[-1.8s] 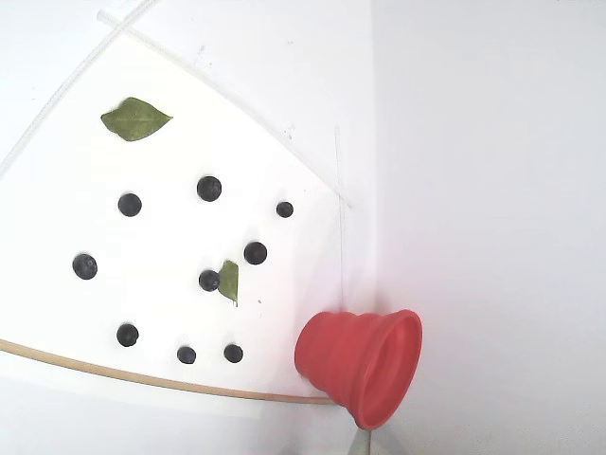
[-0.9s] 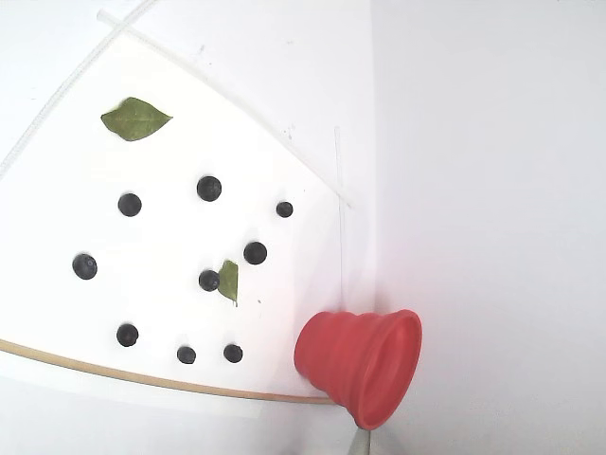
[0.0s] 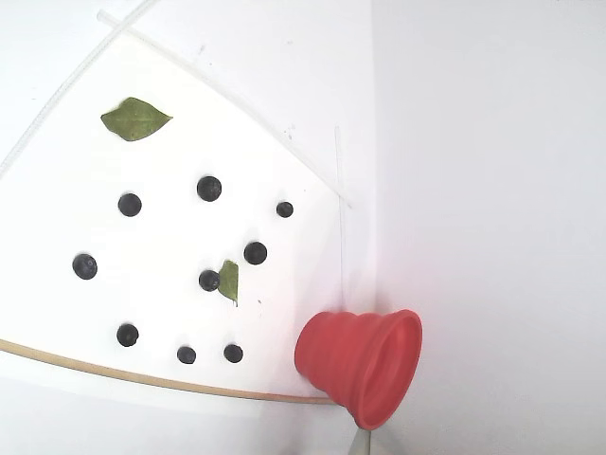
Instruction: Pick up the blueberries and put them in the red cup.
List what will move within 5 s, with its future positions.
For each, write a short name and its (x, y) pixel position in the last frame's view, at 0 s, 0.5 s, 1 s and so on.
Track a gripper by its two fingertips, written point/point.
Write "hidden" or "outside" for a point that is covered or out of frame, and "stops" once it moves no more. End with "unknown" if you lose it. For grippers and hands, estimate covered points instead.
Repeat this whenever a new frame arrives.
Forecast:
black gripper with pink fingertips: outside outside outside outside outside outside outside outside (337, 429)/(363, 439) (301, 416)/(330, 428) (271, 415)/(302, 426)

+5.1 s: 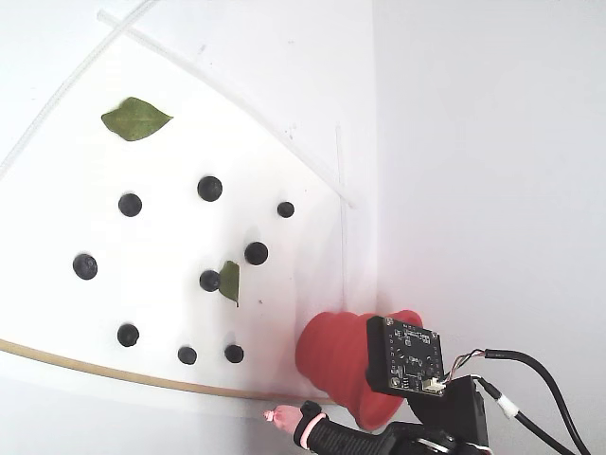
black gripper with pink fingertips: (267, 415)/(298, 426) (247, 409)/(279, 420) (237, 399)/(269, 412) (228, 393)/(261, 406) (212, 391)/(246, 403) (194, 386)/(229, 399) (167, 377)/(203, 390) (146, 358)/(182, 372) (126, 347)/(162, 361) (110, 338)/(146, 353) (102, 336)/(138, 349)

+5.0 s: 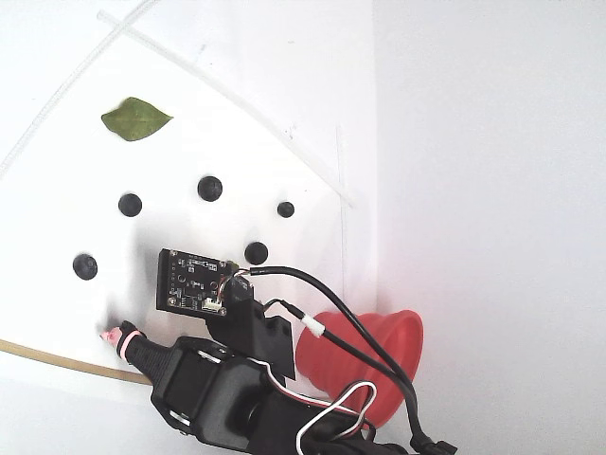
black gripper with pink fingertips: (102, 336)/(138, 349) (99, 332)/(134, 346) (96, 330)/(130, 343) (98, 326)/(127, 340) (100, 324)/(126, 339) (101, 324)/(125, 339) (131, 330)/(151, 345) (160, 325)/(181, 343) (188, 329)/(208, 347) (227, 334)/(246, 354) (271, 340)/(288, 361)

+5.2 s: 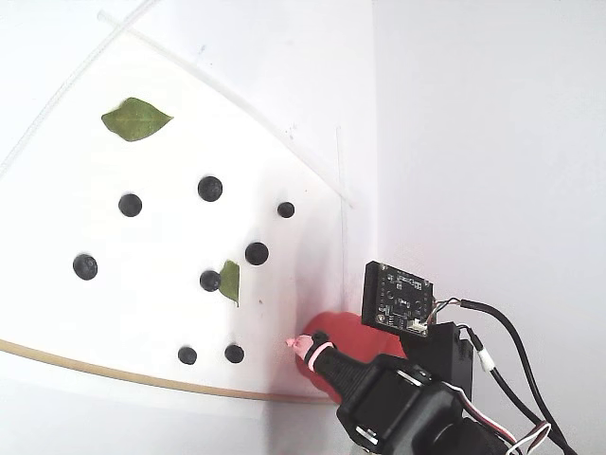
dark blueberry: hidden hidden (365, 389) (401, 391) (413, 395) hidden hidden hidden hidden hidden hidden
black gripper with pink fingertips: (289, 342)/(305, 364) (319, 358)/(334, 380) (347, 376)/(362, 396) (386, 377)/(401, 400) (401, 381)/(415, 404) (403, 380)/(416, 404) (405, 378)/(417, 405) (400, 377)/(413, 402) (398, 365)/(412, 393) (385, 355)/(400, 383) (366, 342)/(383, 373)

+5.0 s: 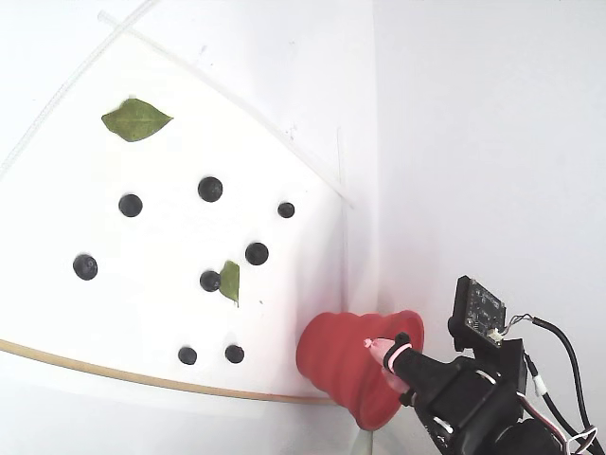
black gripper with pink fingertips: (366, 342)/(383, 373) (335, 335)/(358, 368) (328, 317)/(350, 352) (308, 316)/(332, 350) (275, 316)/(301, 348) (249, 310)/(276, 342) (229, 303)/(257, 333) (219, 294)/(247, 324) (212, 287)/(238, 316) (203, 281)/(228, 308) (198, 274)/(222, 301)

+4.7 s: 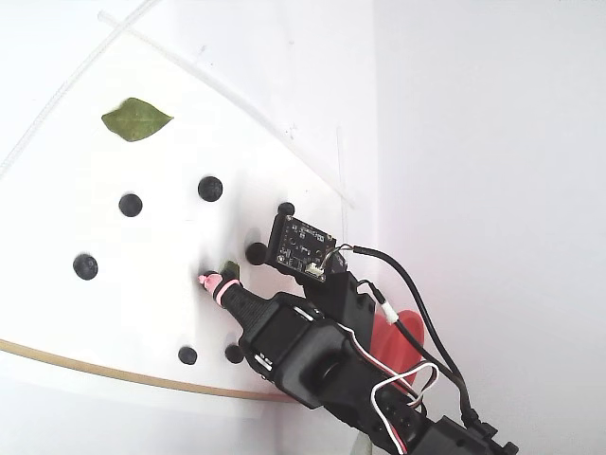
dark blueberry: (209, 281) (209, 281) (209, 281) hidden hidden hidden hidden hidden hidden hidden (355, 337)
black gripper with pink fingertips: (201, 279)/(225, 305) (197, 271)/(220, 298) (195, 258)/(217, 287) (191, 259)/(213, 287) (189, 261)/(209, 286) (195, 265)/(213, 288) (212, 271)/(229, 294) (230, 277)/(246, 301) (264, 286)/(280, 312) (308, 298)/(324, 326) (341, 317)/(356, 347)

